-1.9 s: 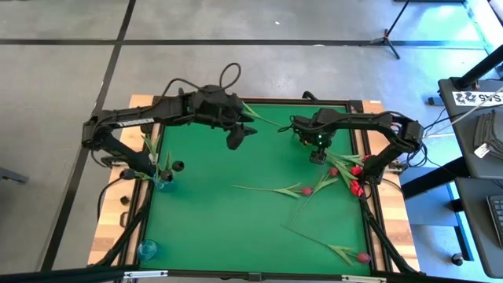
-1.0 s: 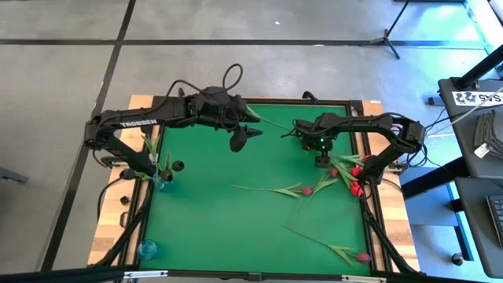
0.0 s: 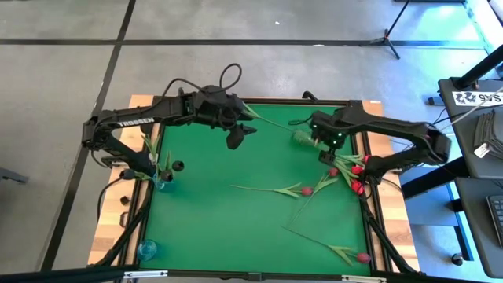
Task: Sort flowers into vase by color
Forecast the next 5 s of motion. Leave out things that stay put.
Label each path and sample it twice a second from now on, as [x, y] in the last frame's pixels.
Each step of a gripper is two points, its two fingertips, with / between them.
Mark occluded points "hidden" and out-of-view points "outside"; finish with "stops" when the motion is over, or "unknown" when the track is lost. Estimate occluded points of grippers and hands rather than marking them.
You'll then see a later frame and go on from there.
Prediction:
green glass vase: [304, 138] [300, 141] [297, 144] [293, 146] [293, 145] [293, 144] [292, 142] [279, 138] [268, 142] [265, 147] [263, 148]
bunch of red tulips: [342, 164] [340, 164] [338, 164] [336, 164] [336, 164] [336, 163] [336, 162] [323, 154] [312, 150] [309, 152] [308, 153]
robot's left gripper: [252, 121]/[255, 131] [255, 121]/[258, 131] [260, 132]/[262, 143] [279, 143]/[280, 154] [292, 144]/[292, 154] [288, 142]/[289, 152] [287, 143]/[288, 152] [271, 128]/[273, 138] [261, 140]/[262, 150] [269, 140]/[270, 151] [270, 142]/[271, 152]
robot's right gripper: [325, 159]/[331, 146] [319, 135]/[330, 125] [311, 136]/[321, 126] [303, 145]/[311, 134] [321, 151]/[329, 140] [315, 155]/[321, 142] [315, 160]/[319, 152] [307, 149]/[307, 148] [291, 150]/[291, 149] [282, 153]/[283, 148] [288, 155]/[291, 142]

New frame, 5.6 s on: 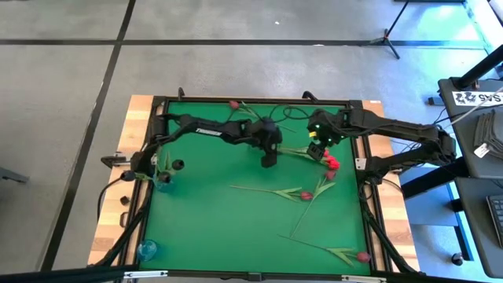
green glass vase: [261, 149] [260, 151] [259, 153] [259, 153] [260, 154] [261, 155] [267, 157] [272, 157] [274, 155] [275, 154] [281, 149]
bunch of red tulips: [307, 154] [307, 155] [307, 156] [308, 156] [308, 156] [309, 155] [311, 151] [315, 148] [317, 147] [317, 147] [321, 138]
robot's left gripper: [280, 144]/[282, 154] [274, 145]/[274, 155] [269, 150]/[268, 160] [263, 152]/[262, 162] [267, 153]/[267, 160] [278, 152]/[278, 160] [285, 157]/[285, 164] [291, 152]/[292, 159] stops
robot's right gripper: [310, 149]/[318, 138] [308, 147]/[317, 136] [309, 150]/[317, 138] [309, 149]/[317, 138] [317, 165]/[322, 152] [314, 165]/[315, 151] [313, 155]/[314, 144] [311, 151]/[311, 143] [314, 150]/[316, 134] [314, 148]/[325, 151] [316, 144]/[321, 157]

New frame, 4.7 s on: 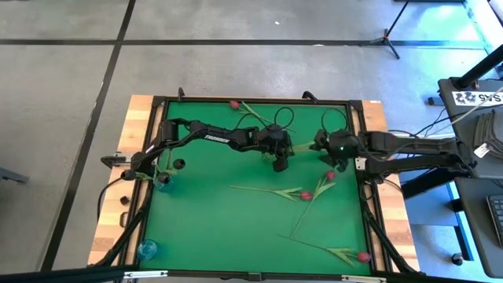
green glass vase: [275, 154] [284, 146] [294, 138] [301, 130] [302, 122] [299, 121] [299, 120] [298, 120] [298, 120] [308, 119] [333, 111]
bunch of red tulips: [317, 146] [324, 132] [330, 119] [334, 104] [332, 85] [333, 89] [336, 92] [338, 93] [337, 93] [344, 89] [362, 86]
robot's left gripper: [292, 147]/[293, 154] [292, 149]/[293, 156] [296, 146]/[298, 153] [308, 121]/[311, 128] [308, 110]/[311, 117] [310, 109]/[314, 117] [310, 110]/[314, 118] [310, 110]/[314, 119] [311, 112]/[315, 122] [305, 118]/[309, 129] [272, 122]/[277, 132]
robot's right gripper: [310, 148]/[318, 157] [316, 140]/[320, 152] [316, 131]/[320, 143] [317, 107]/[327, 112] [308, 100]/[319, 94] [299, 115]/[308, 106] [301, 116]/[311, 107] [298, 119]/[307, 110] [299, 119]/[307, 113] [309, 112]/[318, 107] [329, 102]/[340, 100]

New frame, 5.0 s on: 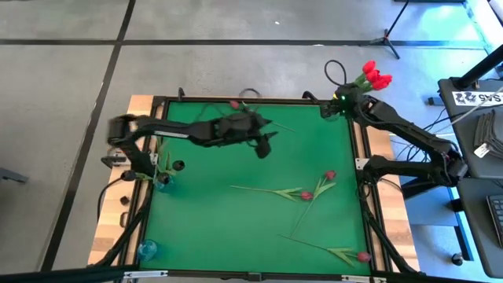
robot's left gripper: [272, 122]/[277, 132] [230, 121]/[237, 127] [222, 117]/[228, 124] [222, 120]/[228, 128] [221, 118]/[227, 126] [221, 118]/[227, 126] [221, 118]/[227, 126] [221, 119]/[228, 127] [223, 127]/[229, 136] [225, 145]/[229, 154] [227, 155]/[230, 165]
robot's right gripper: [329, 102]/[340, 100] [331, 101]/[342, 101] [328, 104]/[338, 104] [327, 105]/[338, 105] [325, 104]/[337, 104] [324, 113]/[340, 113] [323, 123]/[336, 123] [316, 138]/[329, 137] [306, 163]/[319, 161] [297, 178]/[309, 174] [292, 188]/[302, 183]

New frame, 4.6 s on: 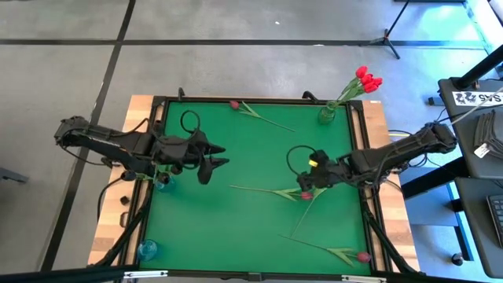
pink tulip: [279, 192] [279, 192] [279, 192] [279, 192] [279, 192] [277, 193] [276, 193] [268, 190] [249, 188] [237, 192] [237, 192]
robot's left gripper: [225, 150]/[229, 159] [228, 157]/[230, 168] [223, 158]/[219, 170] [222, 160]/[218, 173] [223, 152]/[221, 165] [223, 152]/[221, 165] [221, 157]/[219, 170] [221, 158]/[219, 171] [213, 151]/[210, 164] [222, 163]/[219, 174] [167, 233]/[149, 240]
robot's right gripper: [297, 180]/[308, 176] [289, 187]/[298, 182] [284, 175]/[293, 172] [274, 185]/[285, 187] [269, 191]/[279, 200] [282, 187]/[294, 196] [282, 191]/[289, 197] [272, 179]/[273, 179] [248, 173]/[248, 173] [237, 171]/[245, 168] [251, 166]/[263, 159]

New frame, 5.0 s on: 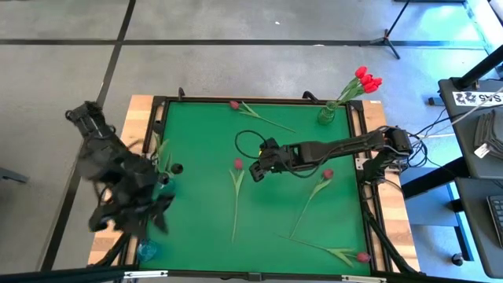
blue glass vase: [164, 182] [164, 182] [164, 182] [164, 182] [164, 182] [165, 182] [166, 182] [170, 179] [175, 173] [187, 167] [199, 160]
bunch of black tulips: [156, 166] [156, 166] [156, 166] [156, 166] [156, 166] [158, 165] [160, 163] [167, 157] [177, 148] [204, 142] [235, 138]
robot's left gripper: [167, 233]/[149, 240] [145, 260]/[141, 266] [147, 250]/[152, 256] [146, 212]/[155, 218] [148, 198]/[154, 207] [154, 188]/[159, 198] [157, 190]/[163, 200] [162, 185]/[168, 193] [170, 181]/[177, 189] [174, 180]/[182, 186] [180, 188]/[187, 195]
robot's right gripper: [251, 166]/[263, 159] [252, 166]/[263, 159] [252, 165]/[263, 159] [252, 169]/[263, 162] [255, 176]/[266, 168] [258, 176]/[269, 170] [258, 175]/[270, 169] [257, 175]/[269, 169] [257, 177]/[269, 171] [258, 184]/[270, 177] [263, 186]/[274, 177]

